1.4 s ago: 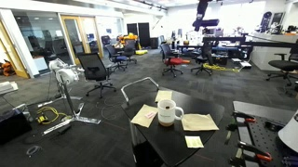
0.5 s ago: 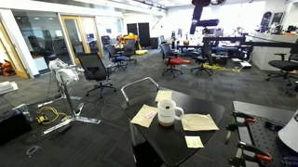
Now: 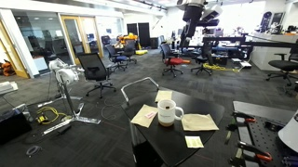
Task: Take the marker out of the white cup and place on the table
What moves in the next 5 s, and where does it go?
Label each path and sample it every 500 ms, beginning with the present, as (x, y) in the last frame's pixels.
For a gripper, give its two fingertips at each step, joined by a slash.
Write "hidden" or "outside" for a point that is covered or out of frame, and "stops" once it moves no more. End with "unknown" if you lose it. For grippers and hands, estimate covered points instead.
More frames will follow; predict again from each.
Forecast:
gripper: (181, 47)/(185, 47) (172, 59)/(182, 59) (168, 68)/(184, 69) (169, 71)/(187, 72) (168, 72)/(186, 73) (166, 76)/(184, 79) (166, 84)/(185, 86) (167, 90)/(186, 90) (168, 90)/(186, 91) (167, 92)/(182, 93) (164, 95)/(177, 95)

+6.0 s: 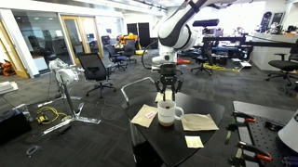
marker with orange cap: (166, 114) (166, 114) (166, 114) (166, 114) (166, 114) (166, 114) (166, 114) (165, 109) (164, 98) (169, 82) (174, 64)
gripper: (164, 101)/(173, 101) (166, 103)/(171, 102) (165, 105)/(171, 105) (165, 108)/(171, 108) (166, 109)/(172, 109) (166, 111)/(172, 111) (168, 111)/(170, 111) (165, 107)/(167, 107) (164, 99)/(166, 99) (169, 82)/(171, 82) (173, 63)/(175, 63)

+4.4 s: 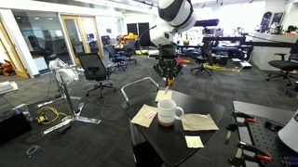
marker with orange cap: (168, 86) (173, 66) (174, 59) (161, 59) (157, 67) (154, 75) (152, 82) (152, 87) (152, 90) (151, 93) (150, 96)
gripper: (167, 87)/(169, 87) (172, 65)/(175, 65) (173, 59)/(175, 59) (160, 58)/(162, 59) (151, 69)/(153, 70) (150, 76)/(152, 77) (151, 83)/(152, 84) (151, 87)/(152, 88) (152, 90)/(153, 91) (151, 92)/(152, 93) (147, 91)/(154, 95)

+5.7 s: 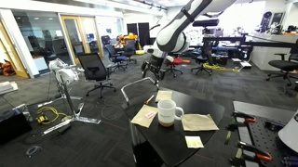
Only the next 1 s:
gripper: (144, 78)/(155, 84) (148, 62)/(160, 68) (150, 59)/(163, 64)

